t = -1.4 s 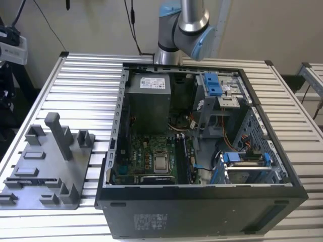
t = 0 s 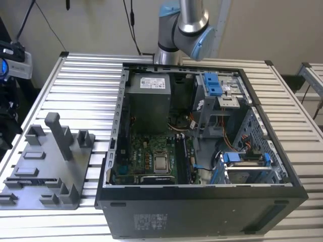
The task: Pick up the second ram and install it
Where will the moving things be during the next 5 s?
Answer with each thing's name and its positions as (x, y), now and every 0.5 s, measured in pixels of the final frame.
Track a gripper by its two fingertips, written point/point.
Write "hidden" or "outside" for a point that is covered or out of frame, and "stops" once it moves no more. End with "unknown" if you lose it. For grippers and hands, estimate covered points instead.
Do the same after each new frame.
gripper: outside outside outside outside outside (1, 163)/outside (3, 165)/outside (5, 168)/outside (7, 170)/(1, 184) (9, 172)/(3, 185) (9, 172)/(3, 186)

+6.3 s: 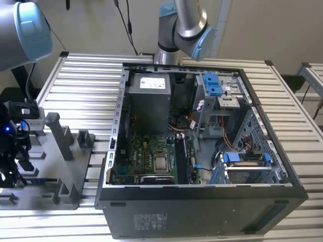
gripper: (9, 176)/(3, 190) (10, 178)/(5, 191) (12, 179)/(7, 192) (12, 179)/(7, 192) (11, 182)/(8, 189) (10, 183)/(9, 187) (10, 185)/(9, 186) (10, 185)/(9, 186) (10, 185)/(9, 186) (10, 184)/(9, 185) (7, 183)/(7, 184)

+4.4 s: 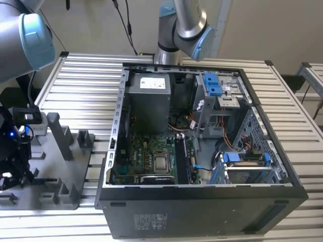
RAM stick: (32, 181) (31, 178) (29, 175) (27, 172) (24, 169) (22, 166) (22, 165) stops
gripper: (10, 185)/(9, 186) (8, 183)/(7, 184) (4, 180)/(4, 181) (1, 178)/(1, 179) outside outside outside stops

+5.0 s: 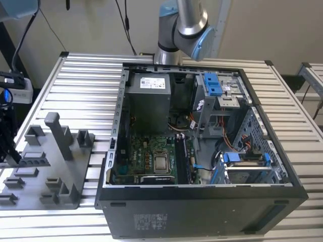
RAM stick: (21, 163) (19, 161) (18, 157) (16, 155) (14, 153) (12, 150) (11, 148) (9, 145) (7, 142) (6, 141) (5, 139)

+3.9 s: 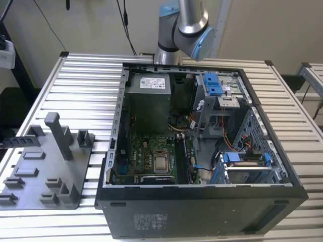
RAM stick: (8, 143) (6, 141) (5, 139) (3, 138) (2, 136) (1, 133) (0, 130) (0, 128) (0, 126) (0, 122) (0, 118)

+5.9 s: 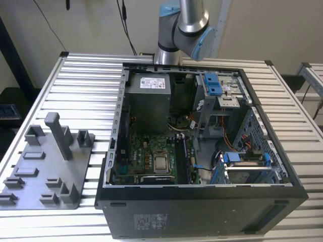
RAM stick: (0, 112) (0, 111) (0, 110) (0, 110) (0, 109) (0, 109) (0, 109) (0, 109) (2, 110) (7, 110) (12, 110)

